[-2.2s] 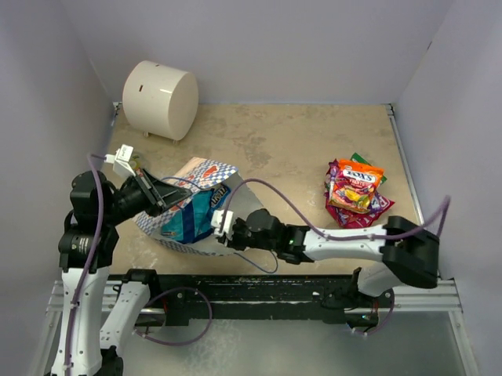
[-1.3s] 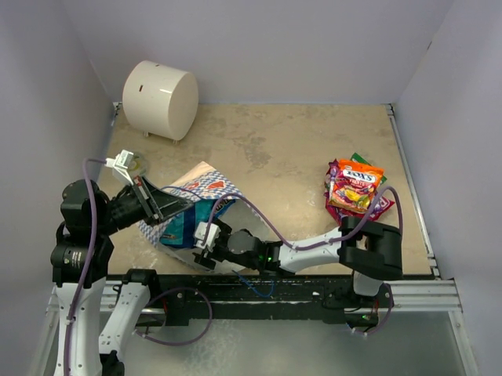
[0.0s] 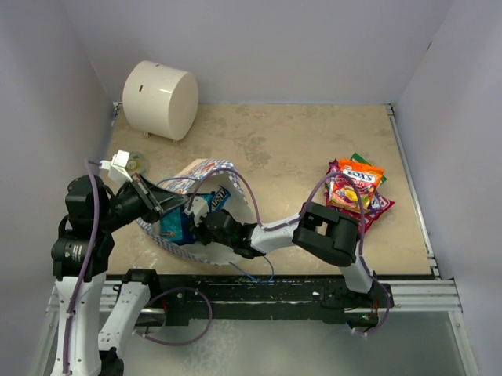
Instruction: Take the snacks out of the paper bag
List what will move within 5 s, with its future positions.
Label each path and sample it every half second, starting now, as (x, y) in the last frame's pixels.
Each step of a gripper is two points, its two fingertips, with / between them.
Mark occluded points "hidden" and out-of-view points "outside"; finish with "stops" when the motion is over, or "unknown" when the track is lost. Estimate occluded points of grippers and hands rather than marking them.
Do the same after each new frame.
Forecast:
blue checkered paper bag: (196, 212) (207, 214) (206, 216) (208, 217) (207, 221) (205, 221) (204, 218) (204, 214) (208, 220) (212, 227) (213, 223)
large blue snack bag: (186, 219) (192, 221) (195, 223) (197, 224) (197, 222) (196, 221) (194, 220) (194, 217) (198, 225) (207, 235) (215, 231)
small blue M&M's packet: (215, 201) (217, 201) hidden hidden (223, 208) (221, 206) (219, 203) (217, 200) (218, 200) hidden hidden
robot's left gripper: (188, 196)/(188, 196) (180, 209)/(180, 209) (179, 214)/(179, 214) (181, 209)/(181, 209) (192, 198)/(192, 198) (194, 203)/(194, 203) (195, 202)/(195, 202) (192, 203)/(192, 203) (190, 207)/(190, 207) (191, 205)/(191, 205) (185, 197)/(185, 197)
robot's right gripper: (190, 228)/(191, 227) (200, 224)/(200, 224) (203, 218)/(203, 218) (209, 216)/(211, 214) (178, 259)/(180, 249) (200, 255)/(208, 229) (193, 253)/(201, 227) (195, 228)/(197, 226) (207, 225)/(207, 224) (220, 226)/(220, 226) (221, 220)/(221, 220)

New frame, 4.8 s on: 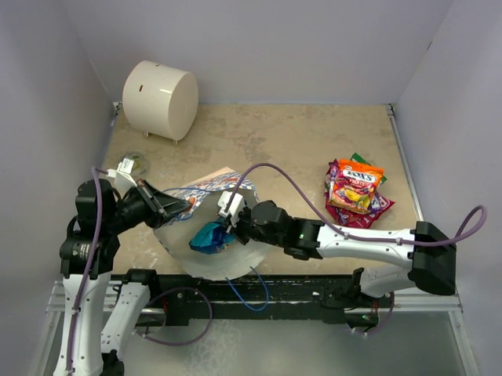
blue checkered paper bag: (213, 226) (212, 220) (211, 218) (211, 223) (213, 227) (214, 229) (214, 229) (209, 222) (204, 218) stops
large blue snack bag: (212, 237) (218, 225) (214, 220) (207, 233) (206, 239) (209, 240) (210, 239) (205, 231) (204, 226) (216, 225) (228, 224)
small blue M&M's packet: hidden hidden hidden hidden hidden hidden (216, 217) (212, 209) (210, 205) (213, 207) (216, 209)
robot's left gripper: (190, 201)/(190, 201) (183, 196)/(183, 196) (184, 195)/(184, 195) (187, 203)/(187, 203) (188, 209)/(188, 209) (189, 209)/(189, 209) (189, 207)/(189, 207) (185, 205)/(185, 205) (180, 197)/(180, 197) (177, 196)/(177, 196) (172, 194)/(172, 194)
robot's right gripper: (220, 224)/(220, 224) (224, 210)/(224, 210) (215, 205)/(215, 205) (207, 220)/(207, 220) (209, 241)/(212, 217) (223, 260)/(218, 233) (227, 261)/(223, 239) (226, 238)/(226, 237) (212, 230)/(212, 230) (217, 227)/(217, 227) (241, 204)/(241, 204)

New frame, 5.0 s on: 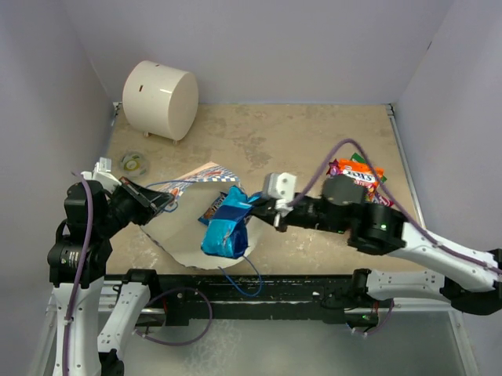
large blue snack bag: (228, 224) (251, 207) (274, 189) (286, 187) (287, 197) (289, 202) stops
robot's left gripper: (172, 194)/(172, 194) (171, 198)/(171, 198) (170, 198)/(170, 198) (171, 199)/(171, 199) (172, 200)/(172, 200) (176, 202)/(176, 202) (189, 205)/(189, 205) (191, 207)/(191, 207) (190, 204)/(190, 204) stops
robot's right gripper: (240, 206)/(240, 206) (308, 138)/(308, 138) (291, 155)/(291, 155) (297, 185)/(297, 185) (287, 220)/(301, 219) (267, 197)/(284, 185) (239, 244)/(235, 223) (215, 242)/(209, 224) (198, 231)/(198, 208) (198, 230)/(204, 207) (205, 218)/(209, 205)

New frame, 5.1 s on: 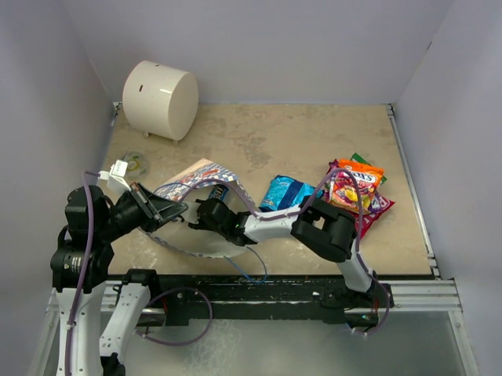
blue checkered paper bag: (200, 211) (201, 213) (200, 222) (199, 223) (198, 223) (196, 222) (196, 220) (191, 218) (184, 216) (180, 221) (180, 222)
small blue M&M's packet: (217, 199) hidden hidden hidden (204, 211) hidden hidden hidden (183, 211) (183, 216) (183, 218)
robot's right gripper: (205, 216)/(208, 206) (204, 210)/(204, 210) (200, 208)/(200, 208) (207, 223)/(207, 223) (205, 236)/(205, 235) (205, 227)/(206, 222) (201, 234)/(208, 212) (187, 224)/(206, 204) (190, 226)/(207, 208) (209, 247)/(215, 220) (189, 250)/(193, 228)

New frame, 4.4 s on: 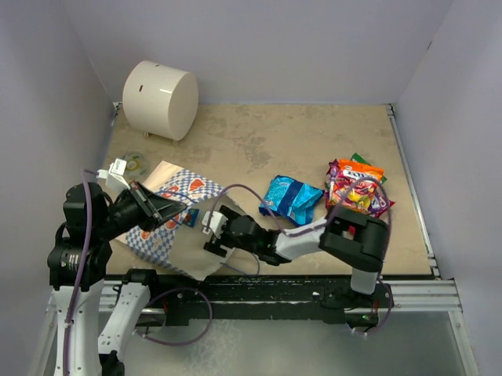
blue checkered paper bag: (180, 220) (180, 222) (180, 223) (183, 224) (187, 224) (207, 219) (214, 219) (208, 221) (203, 224) (207, 219) (213, 209)
small blue M&M's packet: (184, 215) (183, 218) (183, 220) (182, 220) (181, 220) (194, 229) (196, 240) (193, 236) (215, 206) (255, 156) (284, 121)
robot's left gripper: (186, 203)/(186, 203) (187, 201)/(187, 201) (185, 207)/(185, 207) (185, 211)/(185, 211) (185, 211)/(185, 211) (184, 201)/(184, 201) (185, 187)/(185, 187) (187, 176)/(187, 176) (187, 172)/(187, 172) (187, 151)/(187, 151) (190, 139)/(190, 139)
robot's right gripper: (207, 242)/(217, 218) (196, 259)/(198, 234) (174, 241)/(181, 216) (172, 222)/(182, 204) (182, 215)/(183, 212) (199, 231)/(200, 228) (209, 248)/(209, 245) (197, 246)/(197, 243) (214, 220)/(215, 217) (274, 139)/(278, 137) (285, 131)/(289, 130)

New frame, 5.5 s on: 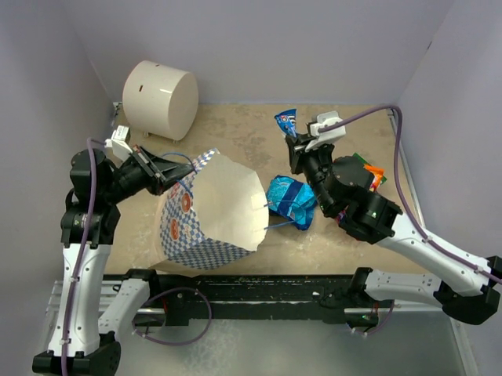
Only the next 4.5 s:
blue checkered paper bag: (209, 213) (196, 212) (183, 210) (176, 211) (184, 207) (196, 193) (209, 186) (191, 193) (174, 190) (164, 193)
small blue M&M's packet: (287, 125) (278, 143) (285, 179) (289, 197) (290, 199) stops
robot's left gripper: (191, 166)/(191, 166) (158, 192)/(158, 192) (123, 209)/(123, 209) (101, 213)/(106, 208) (137, 185)/(137, 185) (183, 114)/(183, 114) (190, 128)/(190, 128) (142, 179)/(142, 179) (104, 180)/(130, 163) (98, 172)/(128, 155)
robot's right gripper: (289, 133)/(292, 132) (280, 149)/(283, 148) (289, 181)/(291, 180) (291, 198)/(293, 197) (290, 196)/(292, 196) (287, 196)/(302, 192) (284, 175)/(310, 171) (273, 152)/(303, 147) (284, 152)/(315, 148) (302, 148)/(335, 146)

